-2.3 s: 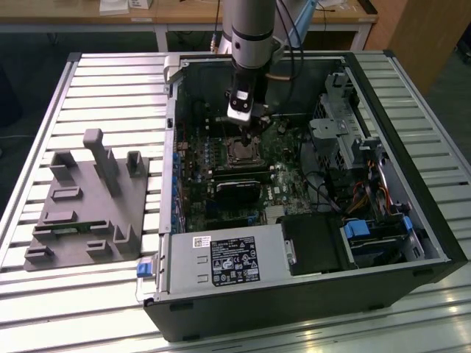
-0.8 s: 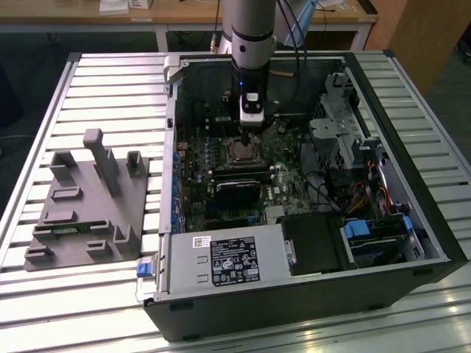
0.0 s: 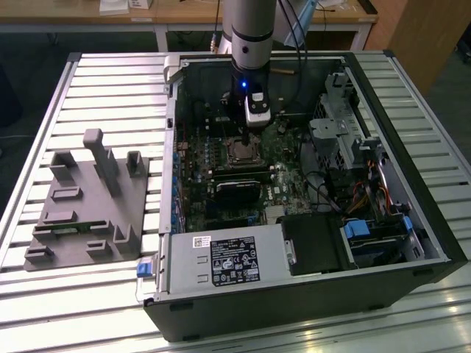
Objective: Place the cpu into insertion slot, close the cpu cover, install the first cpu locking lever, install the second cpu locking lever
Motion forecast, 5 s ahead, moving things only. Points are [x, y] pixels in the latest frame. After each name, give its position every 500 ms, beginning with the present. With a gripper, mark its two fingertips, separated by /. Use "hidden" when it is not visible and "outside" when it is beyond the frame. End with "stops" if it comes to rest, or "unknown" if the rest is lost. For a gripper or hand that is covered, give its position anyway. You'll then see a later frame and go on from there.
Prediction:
black robot gripper: [244, 146]/[247, 146] [244, 146]/[247, 146] [244, 146]/[247, 146] [244, 146]/[247, 146] [244, 147]/[248, 146] [244, 148]/[248, 147] [243, 149]/[246, 148] [241, 149]/[244, 149] [238, 150]/[242, 150] [236, 151]/[240, 150] [234, 152]/[238, 151]

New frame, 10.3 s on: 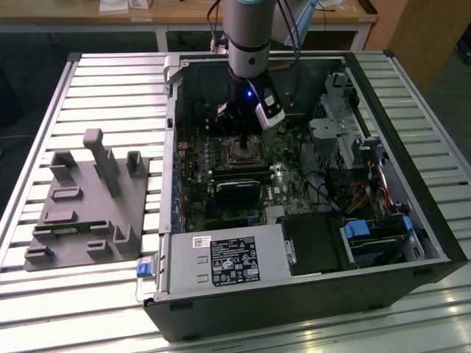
black robot gripper: [242, 150]/[246, 149] [242, 148]/[246, 147] [243, 144]/[246, 143] [243, 142]/[247, 141] [243, 142]/[247, 141] [243, 139]/[247, 139] [243, 136]/[247, 135] [243, 133]/[247, 132] [243, 129]/[247, 129] [242, 127]/[246, 126] [238, 126]/[241, 125]

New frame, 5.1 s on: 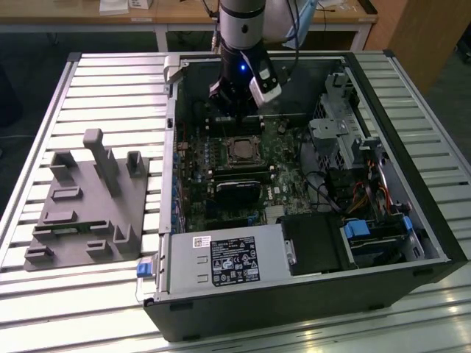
black robot gripper: [237, 126]/[241, 125] [231, 126]/[235, 125] [225, 126]/[229, 125] [219, 126]/[223, 125] [215, 126]/[219, 125] [213, 127]/[217, 126] [213, 127]/[216, 126] [213, 127]/[216, 126] [213, 127]/[216, 126] [217, 125]/[221, 124] [222, 123]/[226, 122]

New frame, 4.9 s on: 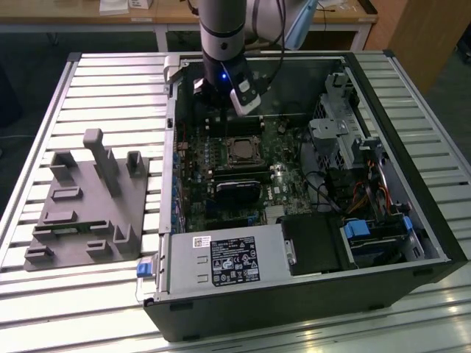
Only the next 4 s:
metal CPU locking lever: [227, 126] [230, 127] [232, 128] [235, 129] [238, 130] stops
black robot gripper: [222, 123]/[225, 122] [226, 123]/[229, 122] [230, 122]/[233, 122] [234, 122]/[237, 122] [238, 122]/[241, 121] [240, 123]/[243, 123] [240, 125]/[244, 125] stops

